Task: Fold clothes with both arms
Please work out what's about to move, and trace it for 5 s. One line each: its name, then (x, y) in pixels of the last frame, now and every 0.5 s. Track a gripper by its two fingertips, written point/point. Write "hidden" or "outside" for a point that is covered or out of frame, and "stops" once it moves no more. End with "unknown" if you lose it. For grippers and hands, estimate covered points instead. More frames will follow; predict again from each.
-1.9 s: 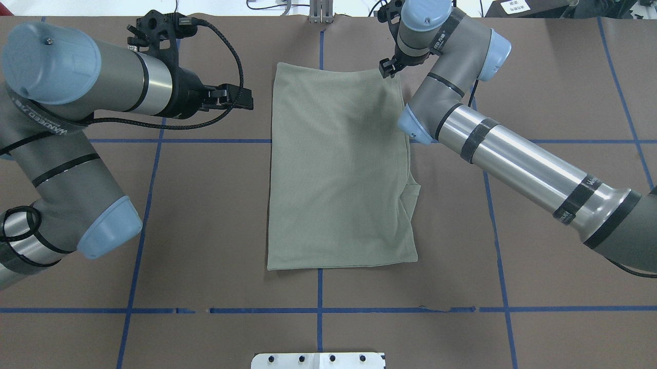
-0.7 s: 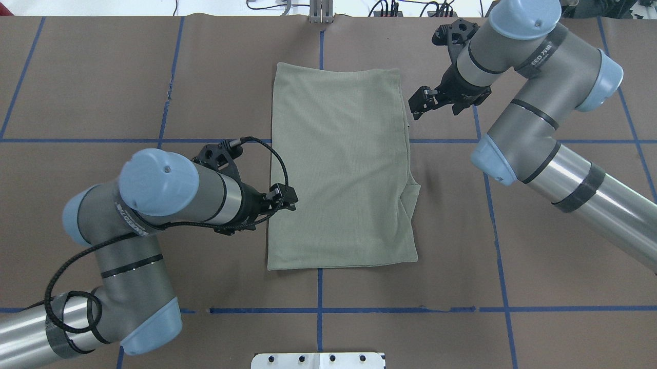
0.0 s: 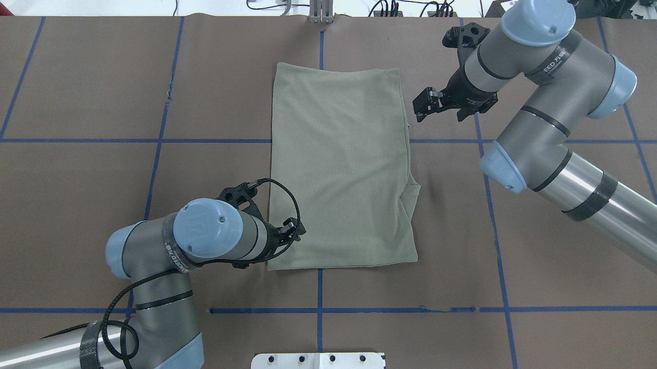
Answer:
robot's left gripper: (264, 255)/(297, 237) (263, 258)/(293, 241) (267, 259)/(291, 245) (273, 256)/(284, 249) (273, 260)/(285, 254) (279, 261)/(282, 259) (282, 261)/(283, 261) stops
robot's right gripper: (419, 119)/(456, 118) (418, 119)/(455, 119) (418, 119)/(455, 119) (419, 119)/(456, 119) (419, 120)/(456, 120) (419, 120)/(456, 120) (401, 153)/(440, 162) (374, 220)/(411, 238) (382, 243)/(418, 264) (374, 253)/(410, 273) (372, 250)/(407, 270)

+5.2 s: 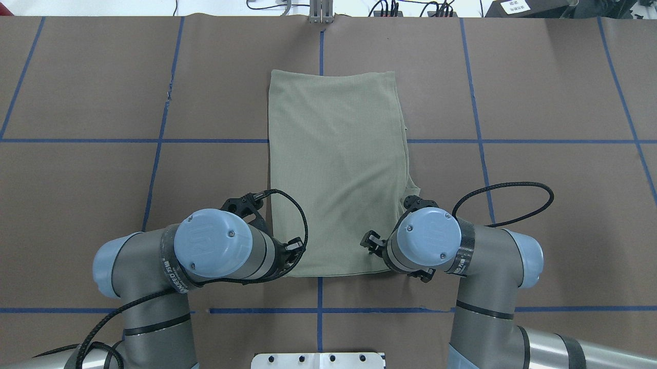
olive green garment: (340, 176) (340, 176) (340, 176) (340, 176) (340, 176) (340, 176) (341, 177) (342, 179) (338, 192) (332, 212) (329, 233)
robot's left gripper: (285, 265)/(286, 264) (285, 265)/(286, 264) (285, 265)/(286, 264) (285, 265)/(286, 264) (285, 264)/(286, 264) (285, 264)/(286, 264) (285, 264)/(286, 264) (285, 265)/(287, 264) (287, 270)/(288, 269) (298, 322)/(300, 321) (289, 344)/(291, 344)
robot's right gripper: (374, 250)/(408, 270) (374, 251)/(407, 270) (381, 256)/(399, 266) (378, 254)/(401, 267) (374, 253)/(409, 273) (375, 255)/(410, 275) (382, 260)/(401, 271) (387, 264)/(389, 265) (383, 260)/(385, 261) (375, 282)/(377, 284) (372, 309)/(374, 311)

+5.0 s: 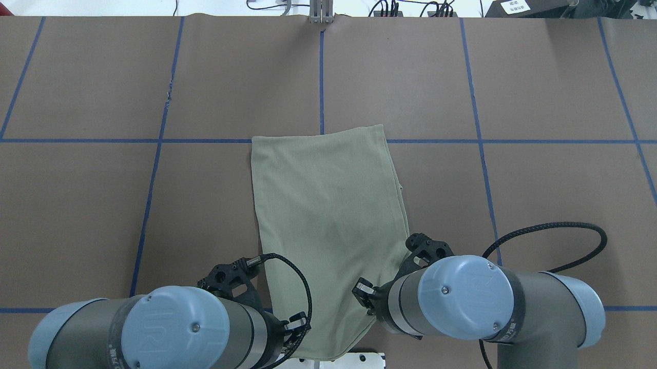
olive green garment: (328, 235) (329, 224) (329, 199) (327, 194) (326, 188) (325, 184) stops
robot's left gripper: (289, 343)/(290, 342) (282, 308)/(283, 307) (264, 231)/(266, 230) (259, 187)/(261, 186) (260, 164)/(261, 163) (244, 141)/(261, 131) (211, 116)/(245, 100) (167, 95)/(204, 83) (117, 80)/(156, 72) (103, 74)/(142, 66) (92, 67)/(132, 59)
robot's right gripper: (372, 309)/(374, 311) (372, 291)/(374, 293) (363, 209)/(365, 211) (352, 154)/(354, 156) (350, 144)/(351, 146) (351, 140)/(360, 148) (342, 110)/(368, 135) (328, 124)/(358, 146) (313, 157)/(350, 163) (307, 163)/(343, 161) (308, 137)/(342, 134)

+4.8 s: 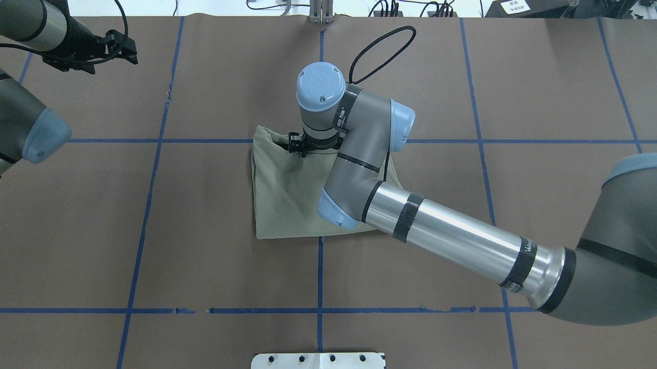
robot's left gripper: (96, 69)/(135, 61) (91, 66)/(131, 58) (74, 58)/(114, 52) outside/(34, 56) outside outside outside outside outside stops
robot's right gripper: (305, 154)/(340, 152) (311, 118)/(345, 115) (323, 88)/(359, 86) (416, 70)/(455, 67) (556, 74)/(593, 68) outside outside outside outside outside outside

